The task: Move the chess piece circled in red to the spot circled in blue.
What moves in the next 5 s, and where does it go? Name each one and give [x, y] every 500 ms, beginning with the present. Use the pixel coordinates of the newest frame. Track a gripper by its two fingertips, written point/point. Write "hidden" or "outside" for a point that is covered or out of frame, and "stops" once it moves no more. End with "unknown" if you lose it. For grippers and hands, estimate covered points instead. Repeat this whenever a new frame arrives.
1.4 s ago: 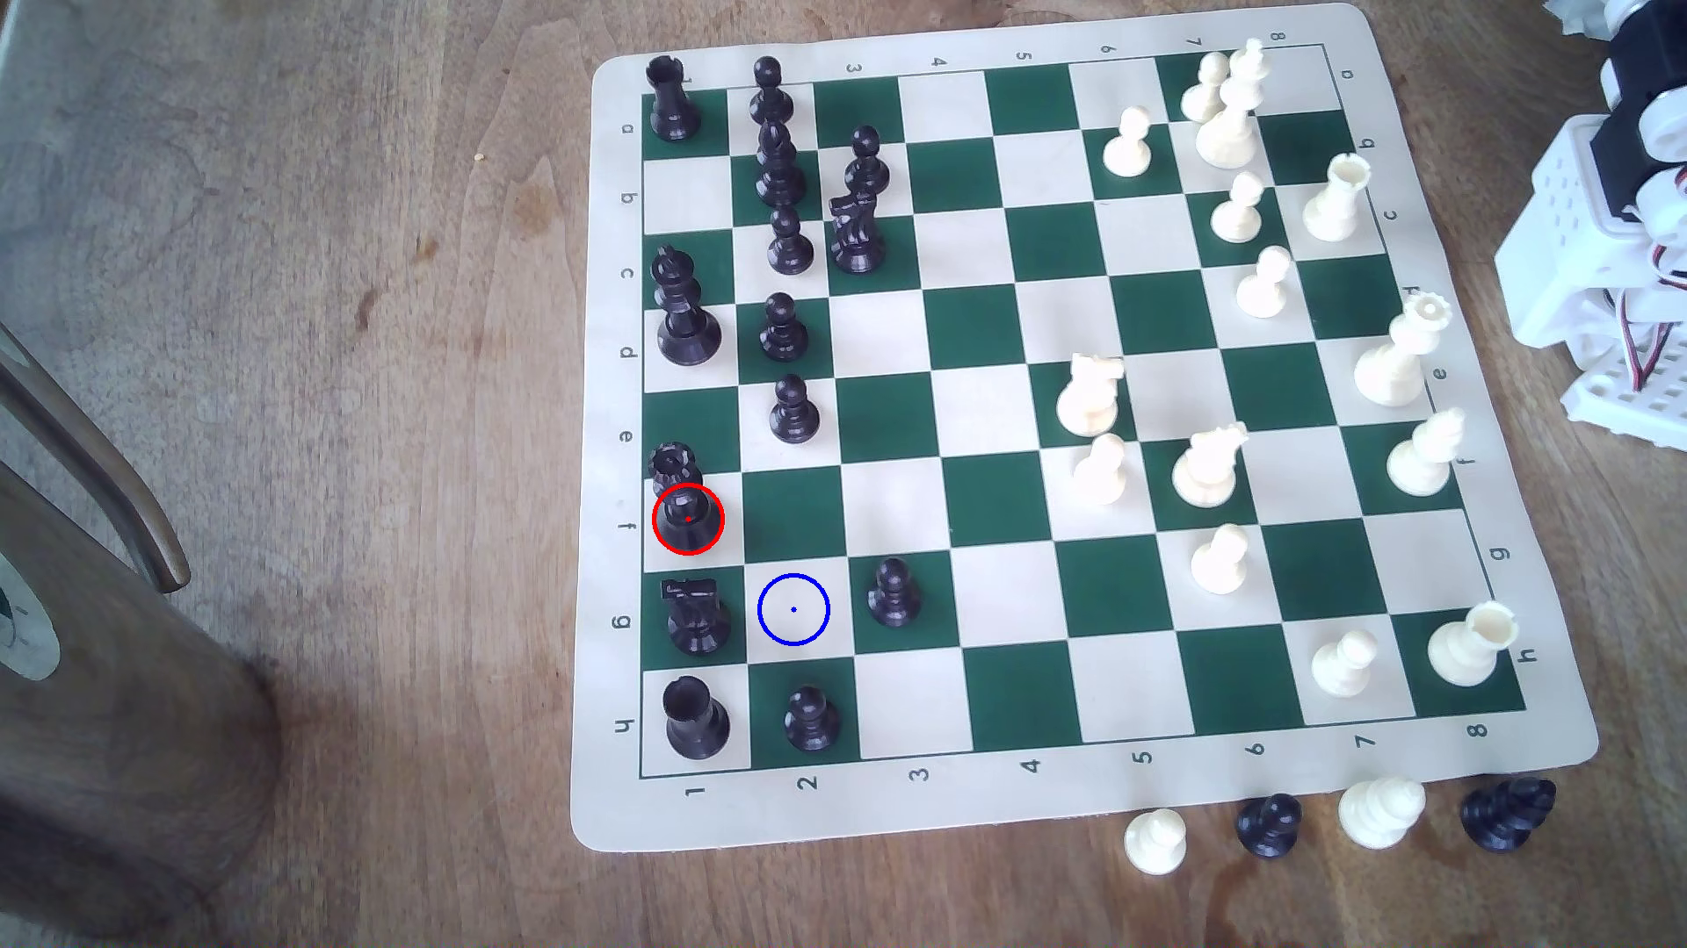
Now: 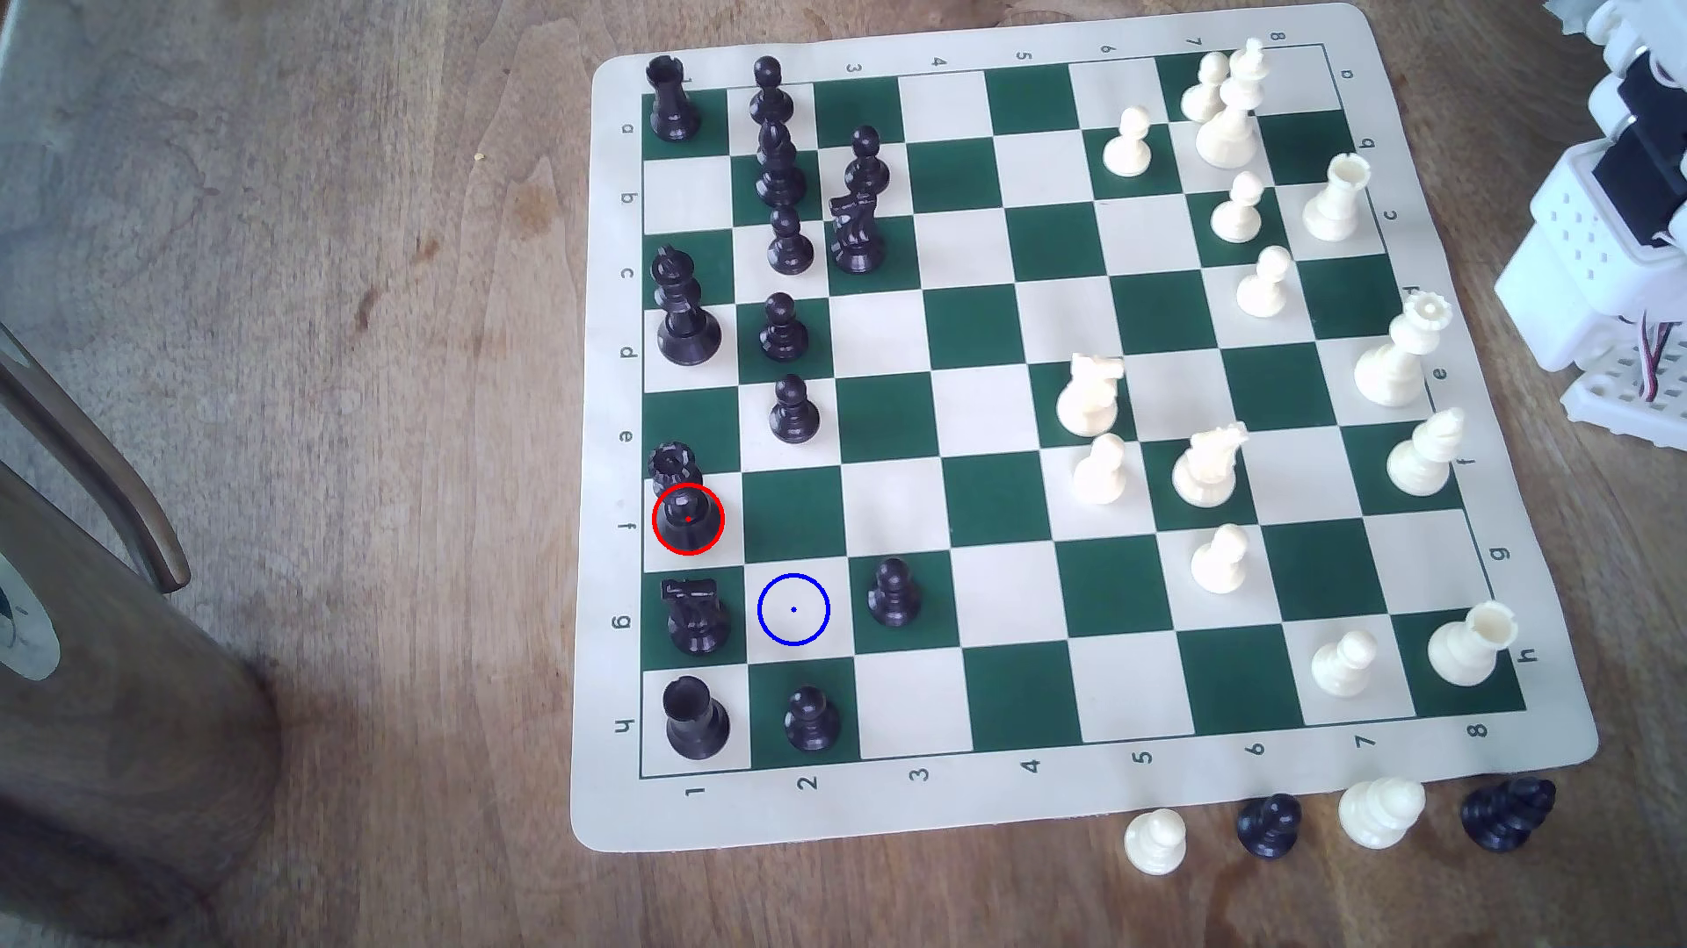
gripper: outside [1112, 215]/[1102, 180] [976, 229]/[969, 189] [790, 363]/[788, 321] [702, 441]/[698, 390] [660, 434]/[659, 383] [659, 472]/[657, 418] [650, 472]/[648, 418] [659, 482]/[658, 434] [660, 481]/[659, 465] [646, 422]/[646, 406]

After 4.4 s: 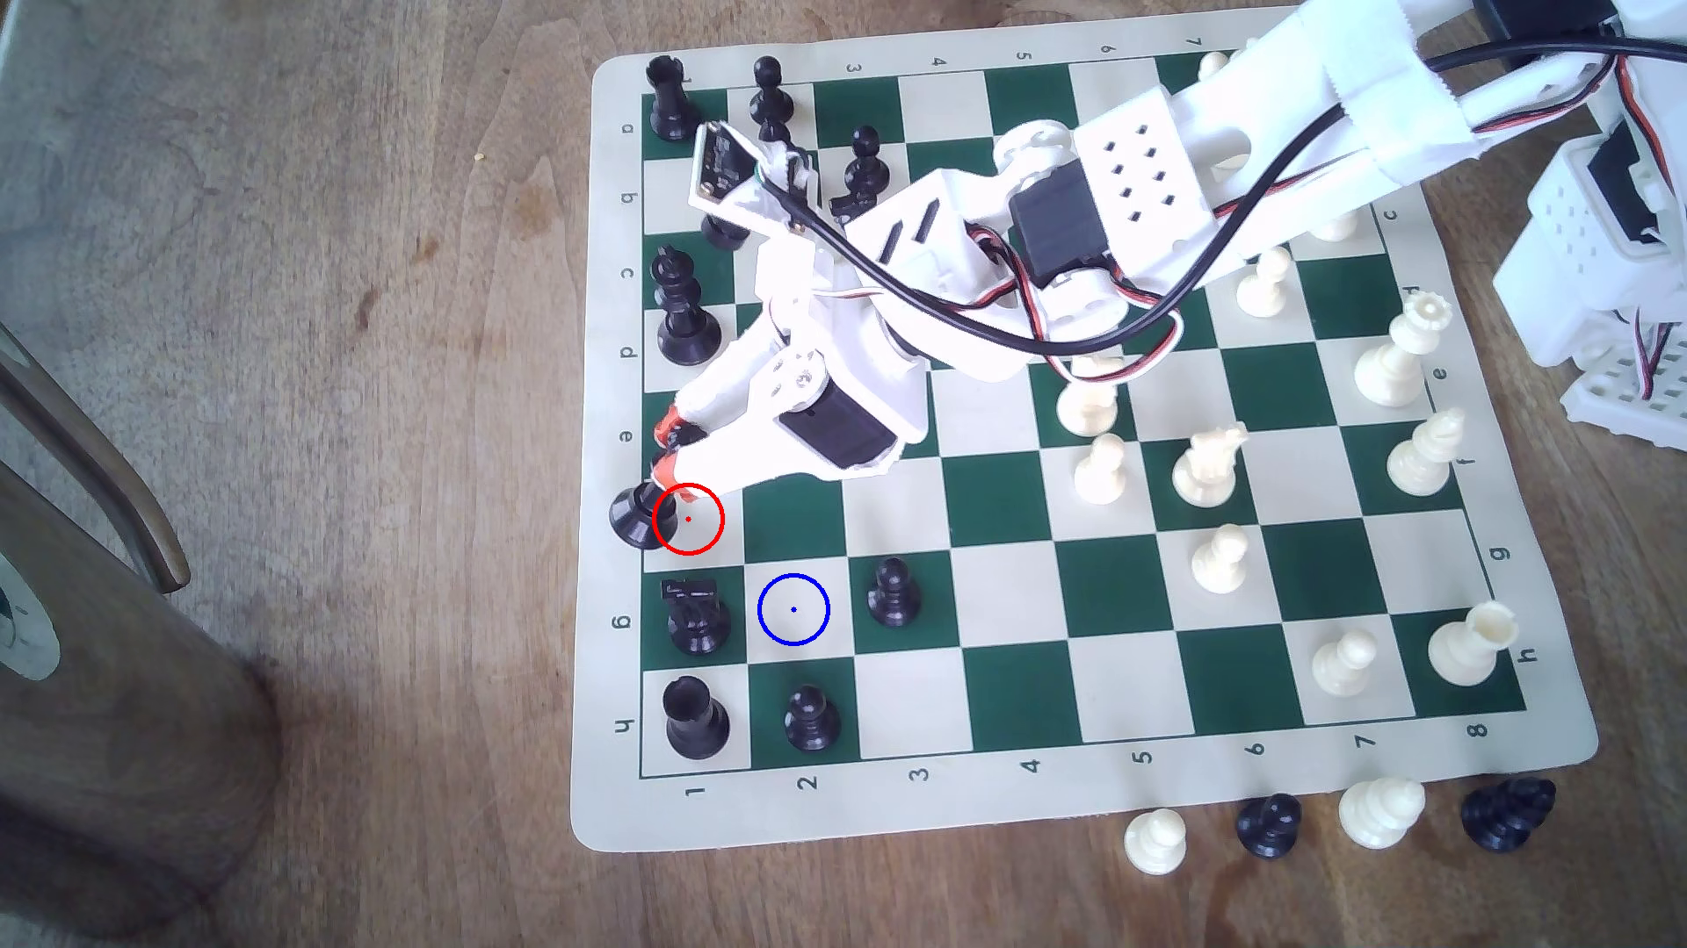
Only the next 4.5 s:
black chess king: [656, 490] [666, 477] [725, 525] [807, 594] [816, 583] [816, 596] [803, 588] stops
gripper: [655, 479]/[654, 463] [651, 448]/[651, 433] [765, 595]/[758, 576] [795, 584]/[787, 565] [816, 589]/[806, 571] [812, 597]/[803, 580] [804, 600]/[796, 582] [792, 589]/[775, 545] [781, 565]/[761, 501] [885, 438]/[858, 356]

